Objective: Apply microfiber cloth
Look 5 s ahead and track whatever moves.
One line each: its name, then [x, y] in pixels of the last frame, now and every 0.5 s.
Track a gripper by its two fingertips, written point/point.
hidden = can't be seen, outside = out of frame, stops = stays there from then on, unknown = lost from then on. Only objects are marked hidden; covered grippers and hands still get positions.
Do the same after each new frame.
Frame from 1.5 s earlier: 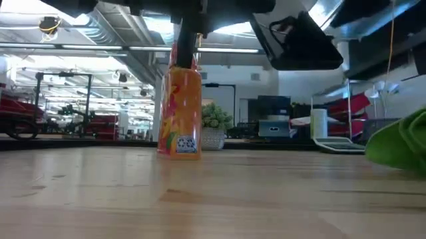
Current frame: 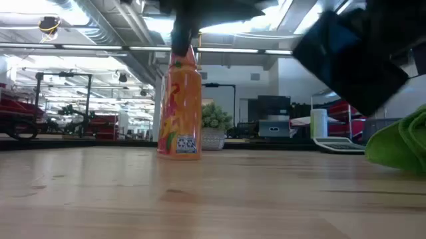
black smartphone: [350, 64] [351, 119] [342, 144] [338, 155] stops
left gripper: [265, 14]/[277, 2] [259, 26]/[268, 9] [258, 25]/[267, 8] [258, 27]/[266, 11] [257, 30]/[265, 14] [256, 33]/[264, 17] outside outside [132, 49]/[132, 45] [120, 58]/[120, 54] [117, 60]/[117, 56]
right gripper: [359, 61]/[374, 53] [361, 123]/[381, 114] [362, 146]/[388, 138] [361, 146]/[399, 143] [386, 126]/[409, 122] [406, 123]/[422, 116] outside outside [322, 56]/[323, 52] [329, 65]/[329, 62] [329, 65]/[329, 62]

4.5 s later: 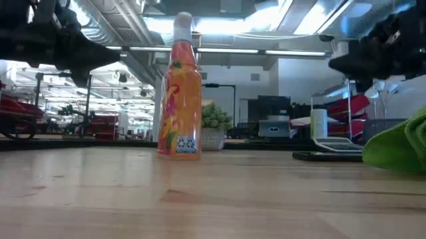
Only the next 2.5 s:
left gripper: [120, 58]/[120, 54] [117, 60]/[117, 56] [113, 56]/[113, 52] [109, 52]/[109, 48] stops

